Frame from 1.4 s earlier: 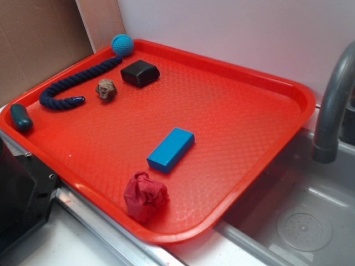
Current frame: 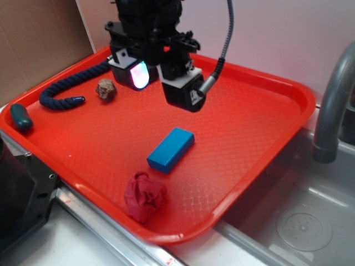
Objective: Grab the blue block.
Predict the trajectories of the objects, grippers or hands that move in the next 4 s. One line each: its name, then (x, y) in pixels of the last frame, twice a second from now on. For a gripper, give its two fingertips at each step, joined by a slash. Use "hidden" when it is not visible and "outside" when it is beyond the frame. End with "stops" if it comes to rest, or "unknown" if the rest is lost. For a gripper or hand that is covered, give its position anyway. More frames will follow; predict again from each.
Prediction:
blue block: (171, 150) (171, 150) (171, 150) (174, 154) (175, 157) (175, 157) (175, 157) (172, 138) (170, 103)
robot gripper: (135, 86)/(180, 106) (151, 122)/(194, 142) (151, 145)/(189, 166) (155, 126)/(179, 140) (153, 101)/(172, 112) (149, 121)/(179, 139) (152, 160)/(184, 181) (152, 139)/(180, 160) (149, 105)/(179, 124)

